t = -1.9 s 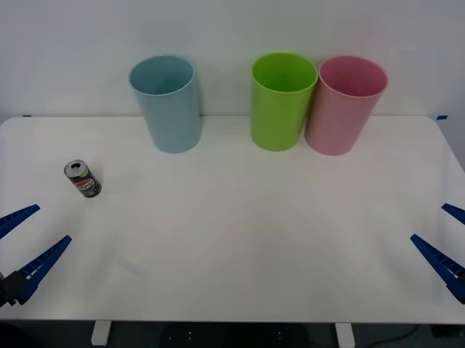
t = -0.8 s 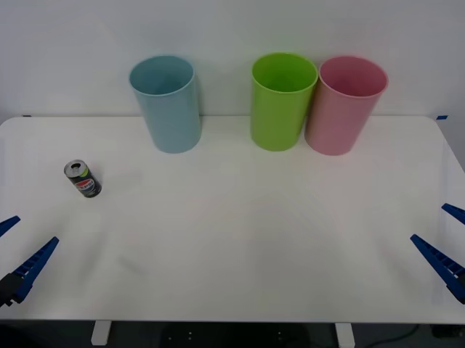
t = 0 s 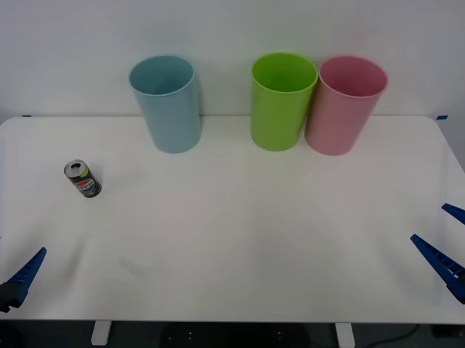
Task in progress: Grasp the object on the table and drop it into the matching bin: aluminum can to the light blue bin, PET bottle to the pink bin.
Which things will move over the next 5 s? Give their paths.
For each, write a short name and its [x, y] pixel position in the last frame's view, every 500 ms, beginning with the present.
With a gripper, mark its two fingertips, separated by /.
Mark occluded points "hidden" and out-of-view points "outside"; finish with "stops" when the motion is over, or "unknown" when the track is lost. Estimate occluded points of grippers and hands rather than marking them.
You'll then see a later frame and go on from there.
black Pepsi can: [83, 178] [83, 178] [83, 178] [83, 178] [83, 178] [83, 178] [83, 178] [83, 178] [82, 178] [86, 177] [88, 169]
left gripper: [0, 237]/[44, 249] [19, 229]/[59, 238] [38, 213]/[76, 220] [46, 200]/[86, 206] [57, 190]/[97, 192] [65, 178]/[103, 182] [70, 171]/[108, 175] [72, 169]/[103, 173] [74, 170]/[97, 173] [78, 169]/[99, 173] [80, 162]/[102, 165]

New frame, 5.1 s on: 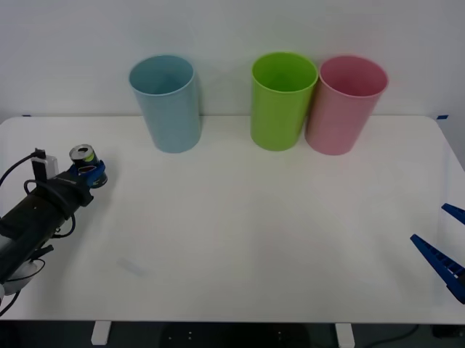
black Pepsi can: [89, 166] [89, 141] [90, 108] [94, 75] [108, 50] [126, 36] [139, 28] [151, 37] [165, 84] hidden hidden
left gripper: [81, 159]/[102, 162] [80, 134]/[103, 137] [80, 102]/[106, 103] [83, 71]/[110, 69] [97, 45]/[124, 45] [115, 30]/[142, 31] [129, 23]/[156, 25] [139, 18]/[166, 22] [142, 16]/[175, 22] [135, 21]/[175, 28] [117, 40]/[154, 49]

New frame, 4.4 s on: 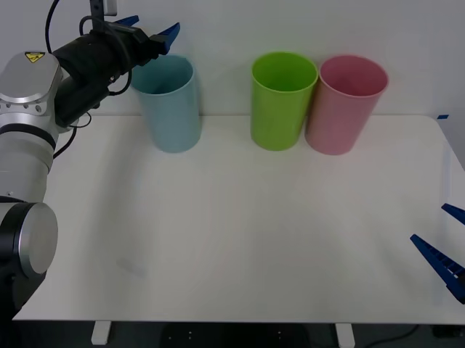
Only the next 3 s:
left gripper: [138, 17]/[179, 24] [120, 36]/[158, 45] [103, 55]/[137, 65] [66, 88]/[100, 104] [29, 120]/[64, 141] [1, 148]/[36, 171] [0, 159]/[24, 182]

